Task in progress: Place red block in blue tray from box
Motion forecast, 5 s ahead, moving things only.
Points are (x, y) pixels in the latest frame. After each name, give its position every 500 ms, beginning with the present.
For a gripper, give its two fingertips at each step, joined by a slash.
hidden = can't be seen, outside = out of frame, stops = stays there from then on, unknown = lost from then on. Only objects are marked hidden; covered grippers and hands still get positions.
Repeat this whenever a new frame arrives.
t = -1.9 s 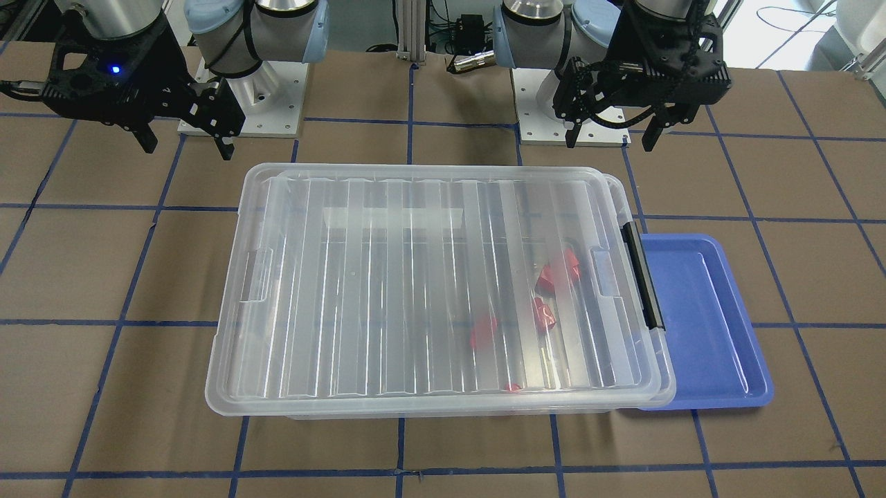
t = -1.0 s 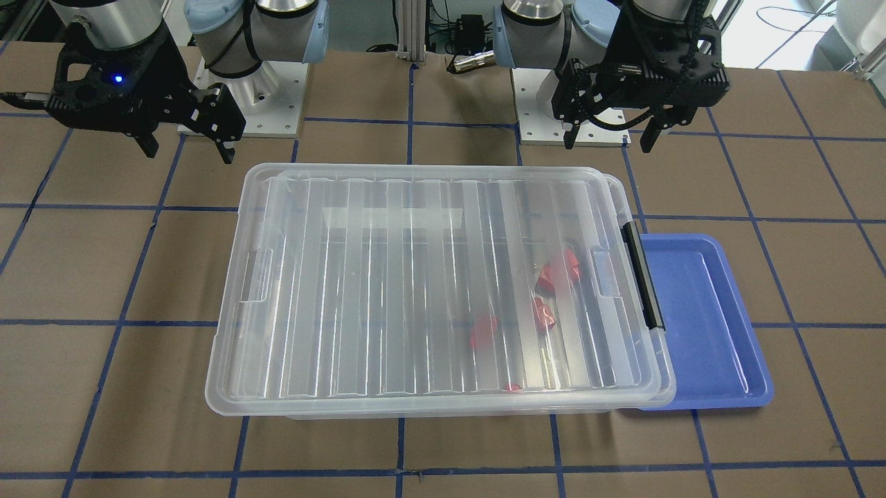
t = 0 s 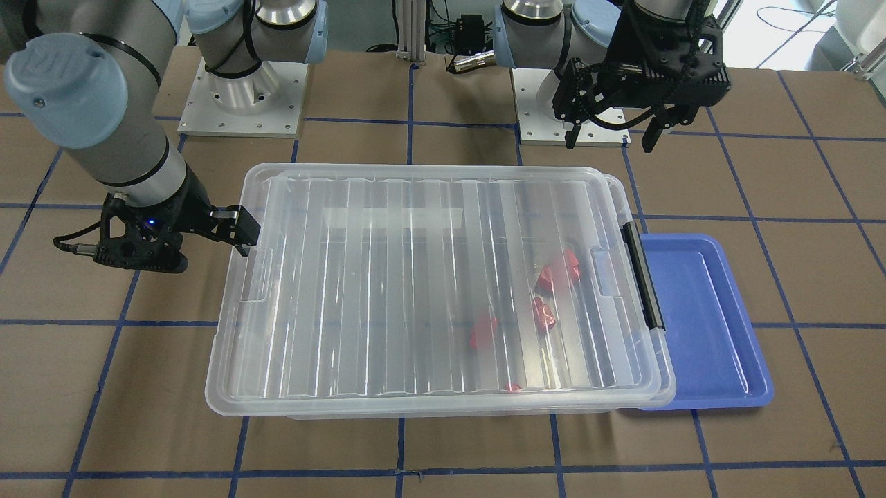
clear plastic box lid: (431, 285) (431, 285) (429, 285) (409, 285) (385, 285) (342, 284) (304, 283) (292, 283) (281, 282) stops
robot's left gripper: (643, 144)/(573, 141) (640, 144)/(570, 142) (638, 141)/(569, 140) (631, 149)/(563, 148) (627, 156)/(560, 154) (619, 164)/(553, 163) (598, 225)/(538, 229) (587, 256)/(531, 262) (571, 278)/(519, 286) (566, 291)/(516, 298) (560, 294)/(513, 301)
robot's right gripper: (245, 247)/(183, 241) (249, 259)/(188, 253) (248, 262)/(188, 257) (238, 265)/(177, 258) (201, 266)/(138, 260) (151, 263)/(84, 260) (112, 259)/(42, 259) (91, 256)/(19, 258) (84, 255)/(12, 257) (83, 254)/(10, 255) (59, 234)/outside

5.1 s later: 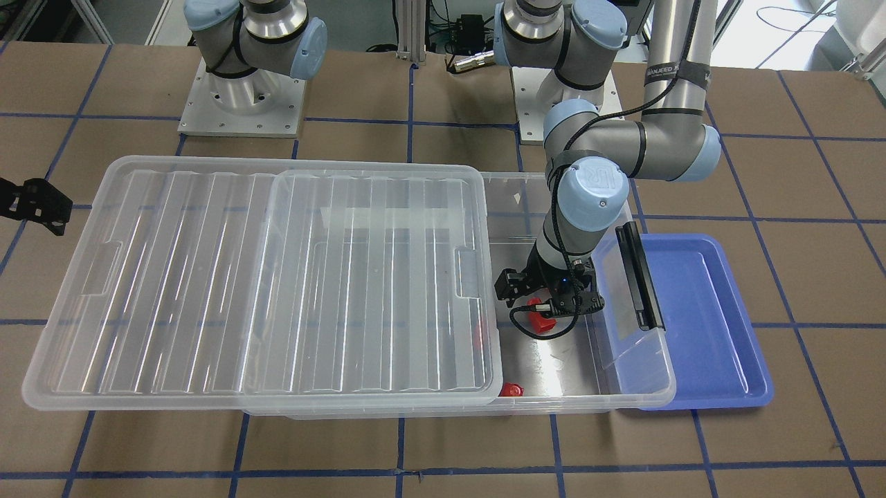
red block: (541, 314) (541, 314) (541, 314) (547, 306) (557, 292) (592, 280) (645, 270) (698, 261) (701, 280) (692, 307) (688, 310)
robot's left gripper: (560, 297)/(513, 304) (563, 309)/(517, 317) (561, 312)/(524, 319) (553, 316)/(535, 319) (564, 295)/(544, 298) (587, 252)/(565, 254) (641, 230)/(617, 231) (707, 246)/(685, 244) (717, 286)/(698, 283) (706, 304)/(688, 302) (740, 294)/(693, 290)
robot's right gripper: (58, 225)/outside (62, 208)/outside (52, 205)/outside (52, 203)/outside (54, 205)/outside (58, 210)/outside (61, 214)/outside (56, 234)/outside (43, 241)/outside (21, 250)/outside (31, 265)/outside

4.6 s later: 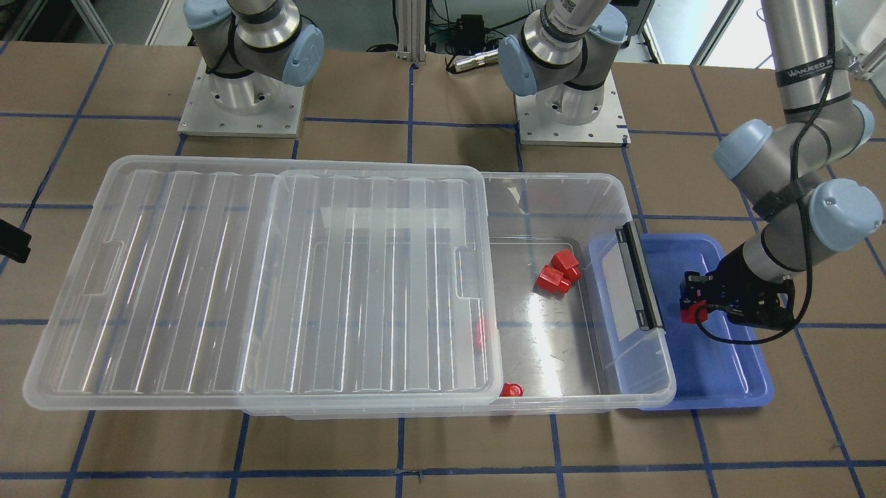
clear plastic box lid: (277, 282) (277, 282) (277, 282) (301, 283) (332, 284) (363, 285) (387, 285) (412, 285) (424, 285) stops
robot's left gripper: (706, 305)/(688, 302) (748, 289)/(696, 284) (734, 226)/(674, 224) (673, 174)/(607, 172) (643, 162)/(576, 160) (644, 168)/(576, 166) (644, 163)/(574, 157) (639, 168)/(571, 163) (653, 166)/(581, 162) stops
robot's right gripper: (21, 253)/outside (33, 266)/outside (53, 265)/outside (73, 265)/(7, 257) (103, 267)/(40, 261) (154, 273)/(91, 265) (200, 273)/(138, 265) (217, 272)/(154, 266) (215, 273)/(152, 267) (188, 271)/(116, 263) (196, 212)/(125, 200)

